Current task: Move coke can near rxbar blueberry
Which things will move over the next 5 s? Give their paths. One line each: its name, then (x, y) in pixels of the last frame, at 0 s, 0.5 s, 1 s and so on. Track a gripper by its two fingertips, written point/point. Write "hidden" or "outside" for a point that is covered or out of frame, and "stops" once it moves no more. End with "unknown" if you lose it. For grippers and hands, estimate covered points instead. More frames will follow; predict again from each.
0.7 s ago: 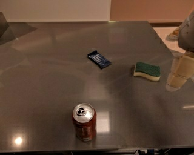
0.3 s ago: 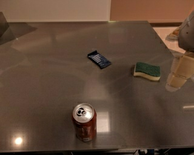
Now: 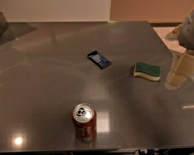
red coke can: (85, 122) (85, 122) (85, 122) (85, 122) (85, 122) (85, 122) (84, 121) (85, 115) (90, 102) (96, 85) (103, 71)
robot gripper: (165, 38)/(169, 88) (148, 41)/(156, 92) (125, 50)/(137, 102) (103, 62)/(119, 118) (89, 74)/(109, 132) (79, 83)/(102, 144) (76, 94)/(94, 139) (78, 99)/(87, 126) (85, 85)/(91, 110) (94, 69)/(95, 92) (102, 56)/(100, 75)

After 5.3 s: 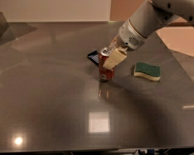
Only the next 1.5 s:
red coke can: (106, 64) (109, 61) (111, 60) (111, 60)
robot gripper: (108, 49)/(103, 67) (111, 47)/(106, 63) (113, 47)/(108, 61) (113, 47)/(108, 61)

